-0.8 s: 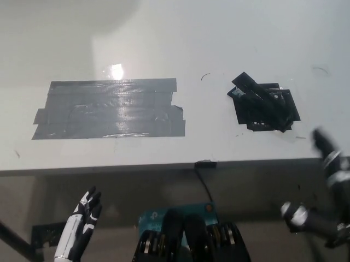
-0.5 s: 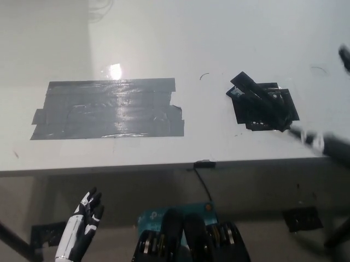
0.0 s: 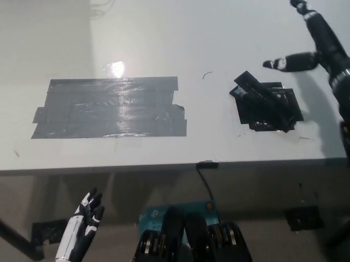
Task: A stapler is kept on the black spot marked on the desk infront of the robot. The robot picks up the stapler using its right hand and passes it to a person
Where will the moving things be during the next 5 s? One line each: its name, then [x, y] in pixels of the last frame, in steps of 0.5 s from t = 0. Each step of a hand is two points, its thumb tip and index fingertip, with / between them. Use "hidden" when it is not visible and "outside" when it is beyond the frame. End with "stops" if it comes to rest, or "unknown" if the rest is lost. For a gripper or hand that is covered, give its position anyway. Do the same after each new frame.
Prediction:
black stapler: [263, 102] [263, 102] [263, 102] [263, 102] [263, 102] [263, 102] [263, 102] [257, 102] [258, 99] [258, 96] [243, 90]
right robot hand: [264, 64]/[291, 0] [253, 83]/[267, 26] [254, 98]/[267, 46] [254, 110]/[267, 61] [251, 111]/[261, 61] [248, 114]/[257, 65] [249, 112]/[256, 76] [242, 111]/[251, 81] [240, 103]/[255, 78] [240, 93]/[256, 79] [220, 84]/[241, 71]

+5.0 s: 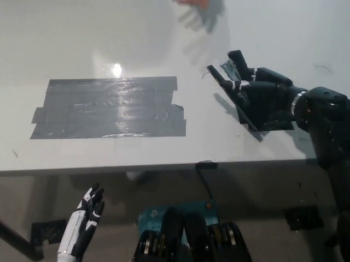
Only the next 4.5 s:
black stapler: [243, 90] [220, 81] [193, 29] [183, 23] [200, 38] [196, 21] [161, 10] hidden hidden hidden
left robot hand: [103, 201]/[98, 183] [107, 203]/[98, 183] [110, 202]/[97, 181] [111, 200]/[98, 179] [111, 201]/[98, 179] [112, 200]/[99, 179] [113, 200]/[99, 179] [112, 201]/[99, 180] [112, 198]/[100, 178] [114, 192]/[101, 170]
right robot hand: [220, 84]/[241, 71] [196, 78]/[217, 58] [165, 22]/[189, 4] [149, 15]/[174, 0] [172, 36]/[195, 12] [170, 18]/[193, 7] outside [174, 5]/[202, 0] [225, 110]/[243, 20] [259, 217]/[287, 127]
human hand: [220, 0]/[205, 8] [247, 4]/[230, 54] [229, 23]/[214, 68] [223, 16]/[209, 64] [204, 8]/[196, 61] [189, 2]/[181, 38] outside outside outside outside

